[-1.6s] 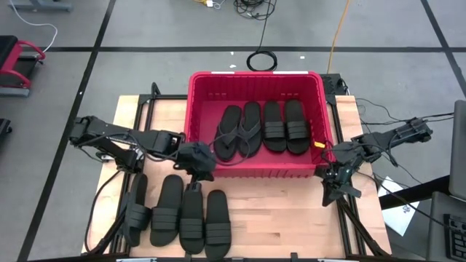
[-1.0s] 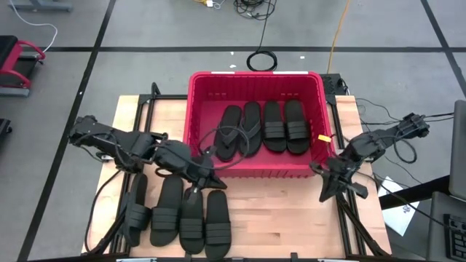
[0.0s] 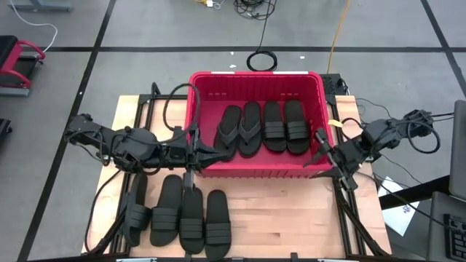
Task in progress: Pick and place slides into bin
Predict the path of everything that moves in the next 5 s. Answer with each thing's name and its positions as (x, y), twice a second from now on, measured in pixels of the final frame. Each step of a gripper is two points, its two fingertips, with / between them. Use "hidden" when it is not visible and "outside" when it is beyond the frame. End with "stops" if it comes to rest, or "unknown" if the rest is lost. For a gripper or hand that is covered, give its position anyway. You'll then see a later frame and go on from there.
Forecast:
black slide sandal: (218, 225) (218, 225) (218, 225) (218, 225) (218, 225) (218, 225) (221, 226) (236, 208) (248, 181) (251, 145) (255, 110)
robot's left gripper: (227, 155)/(227, 155) (199, 204)/(199, 204) (201, 226)/(201, 227) (221, 232)/(222, 242) (209, 220)/(209, 235) (213, 224)/(212, 235) (218, 236)/(218, 237) (224, 242)/(224, 243) (243, 163)/(243, 163) (251, 120)/(252, 120) (260, 108)/(260, 108)
robot's right gripper: (312, 177)/(306, 167) (294, 165)/(292, 159) (300, 157)/(300, 157) (306, 179)/(306, 179) (307, 179)/(307, 179) (305, 175)/(305, 175) (305, 174)/(305, 174) (307, 177)/(307, 177) (308, 176)/(308, 176) (313, 157)/(309, 151) (296, 128)/(298, 118)

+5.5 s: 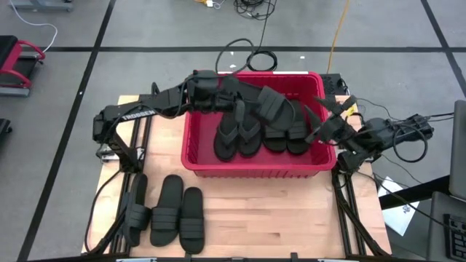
black slide sandal: (258, 102) (267, 110) (270, 114) (269, 119) (266, 124) (265, 127) (271, 122) (280, 119) (288, 123) (291, 126) (293, 130)
robot's left gripper: (260, 104)/(260, 104) (263, 109)/(263, 109) (269, 112)/(269, 112) (269, 117)/(269, 117) (268, 128)/(268, 128) (266, 133)/(266, 133) (264, 124)/(265, 127) (250, 102)/(251, 111) (246, 106)/(246, 114) stops
robot's right gripper: (305, 104)/(314, 96) (297, 113)/(302, 106) (296, 115)/(301, 108) (288, 125)/(290, 119) (278, 128)/(279, 121) (272, 130)/(272, 129) (278, 126)/(278, 126) (290, 118)/(290, 118) (296, 125)/(296, 125) (301, 121)/(301, 121) (300, 128)/(300, 128)

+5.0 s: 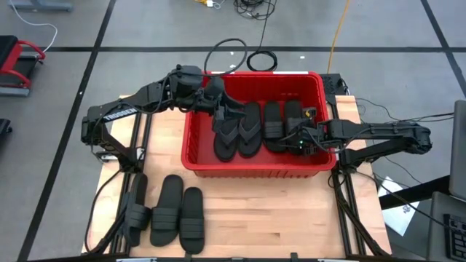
robot's right gripper: (300, 128)/(300, 128) (298, 133)/(298, 130) (309, 137)/(309, 132) (286, 137)/(287, 135) (268, 140)/(268, 140) (282, 146)/(282, 146) (295, 143)/(295, 143) (275, 135)/(275, 135) (280, 128)/(280, 128) (286, 126)/(286, 126) (279, 137)/(279, 137)

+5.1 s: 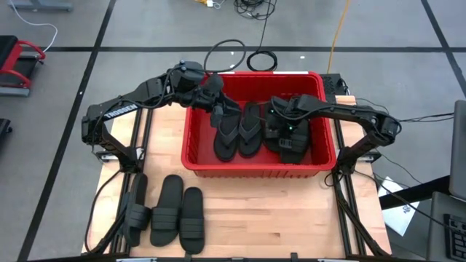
black slide sandal: (296, 136) (304, 137) (306, 137) (306, 137) (306, 137) (306, 137) (305, 137) (301, 137) (297, 137) stops
red plastic bin: (258, 124) (266, 126) (268, 127) (268, 127) (268, 127) (268, 127) (267, 127) (263, 126) (259, 125) stops
robot's left gripper: (238, 105)/(240, 113) (238, 105)/(240, 112) (238, 105)/(240, 112) (222, 130)/(224, 138) (226, 121)/(227, 122) (217, 103)/(217, 103) (209, 96)/(209, 96) (203, 91)/(203, 91) (215, 90)/(215, 90) (183, 137)/(183, 137) (194, 207)/(194, 207)
robot's right gripper: (279, 138)/(279, 138) (294, 146)/(294, 146) (294, 138)/(294, 138) (284, 124)/(284, 124) (283, 127)/(283, 127) (282, 127)/(282, 127) (284, 138)/(284, 138) (279, 140)/(279, 140) (276, 135)/(276, 135) (302, 136)/(302, 136) (310, 140)/(310, 140)

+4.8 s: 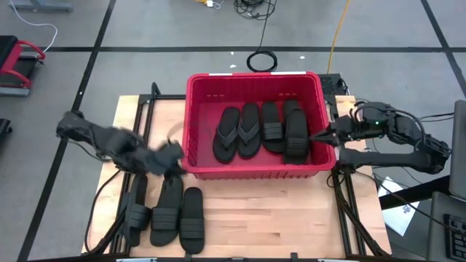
black slide sandal: (191, 221) (191, 221) (191, 221) (191, 221) (192, 222) (194, 227) (199, 242) (189, 242) (205, 149) (246, 129) (271, 120)
robot's left gripper: (187, 173)/(187, 173) (189, 217)/(190, 219) (185, 212)/(186, 223) (186, 212)/(186, 224) (191, 217)/(188, 229) (190, 229)/(187, 237) (194, 250)/(193, 250) (179, 256)/(179, 256) (198, 163)/(198, 163) (246, 121)/(246, 121) (270, 124)/(270, 124)
robot's right gripper: (310, 139)/(310, 139) (310, 141)/(310, 141) (310, 143)/(310, 143) (309, 143)/(309, 143) (309, 142)/(309, 142) (309, 142)/(309, 142) (309, 142)/(309, 142) (308, 140)/(308, 140) (305, 129)/(305, 129) (303, 127)/(303, 127) (306, 117)/(306, 117)

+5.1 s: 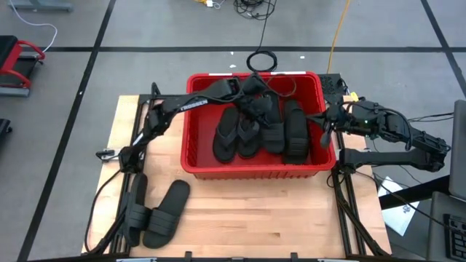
robot's left gripper: (270, 126)/(270, 127) (270, 132)/(270, 132) (273, 132)/(273, 133) (273, 125)/(271, 131) (269, 111)/(266, 120) (206, 157)/(206, 157) (218, 179)/(218, 179) (198, 150)/(198, 150) (194, 149)/(194, 149) (182, 190)/(181, 193) (158, 203)/(152, 215)
robot's right gripper: (306, 117)/(306, 117) (307, 119)/(307, 119) (307, 118)/(307, 118) (307, 118)/(307, 118) (307, 119)/(307, 119) (303, 121)/(303, 121) (290, 129)/(290, 129) (304, 137)/(304, 137) (316, 143)/(316, 143) (315, 136)/(315, 136) (316, 128)/(316, 128)

